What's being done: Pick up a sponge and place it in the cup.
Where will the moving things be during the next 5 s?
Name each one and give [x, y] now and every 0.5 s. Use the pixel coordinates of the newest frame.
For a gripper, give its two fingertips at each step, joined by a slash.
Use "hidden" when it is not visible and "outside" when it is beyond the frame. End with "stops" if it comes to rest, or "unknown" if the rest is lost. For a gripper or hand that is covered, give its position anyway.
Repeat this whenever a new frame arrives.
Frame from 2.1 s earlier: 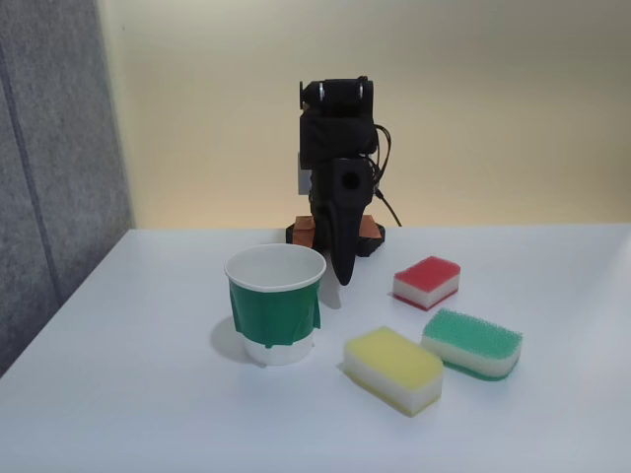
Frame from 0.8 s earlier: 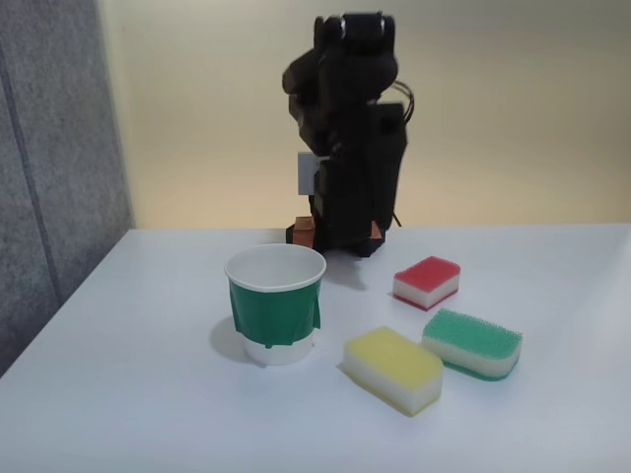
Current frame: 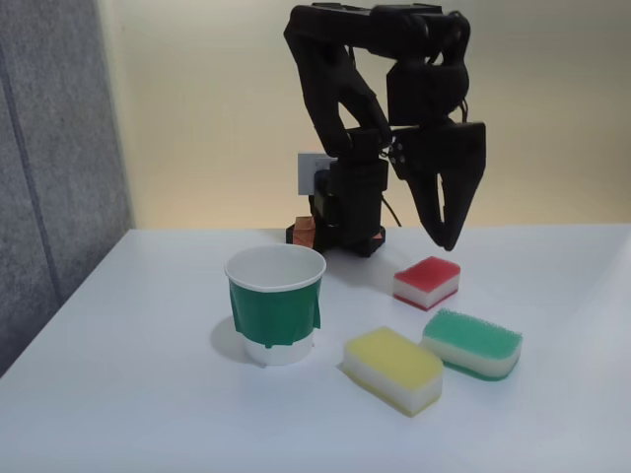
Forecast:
red and white sponge: [427, 283] [427, 283] [427, 283] [427, 283] [446, 291] [468, 295] [442, 258] [382, 204] [311, 178] [280, 196] [280, 223]
black robot gripper: [443, 245]/[450, 249] [419, 265]/[443, 270] [385, 247]/[445, 266] [398, 258]/[458, 278] [425, 277]/[470, 296] [450, 290]/[474, 305] [428, 254]/[445, 267] [374, 202]/[384, 213] [306, 177]/[310, 188] [271, 192]/[281, 207] [268, 216]/[282, 233]

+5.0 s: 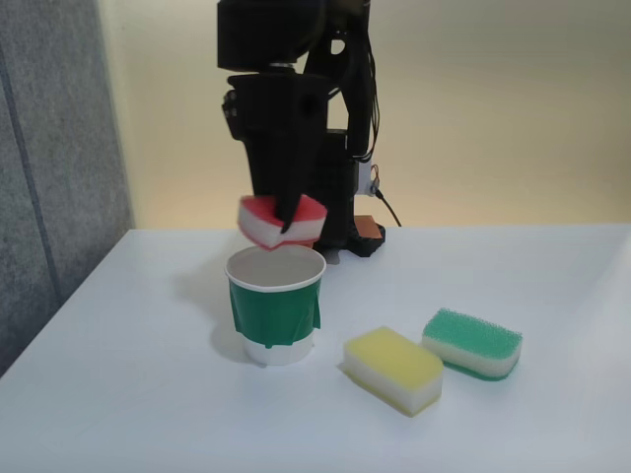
red and white sponge: [282, 222] [249, 247] [267, 290] [281, 288] stops
black robot gripper: [271, 216]/[284, 233] [227, 221]/[261, 235] [239, 216]/[273, 223] [324, 200]/[331, 207] [340, 231]/[345, 236] [351, 266]/[356, 270] [358, 282]/[362, 285] stops

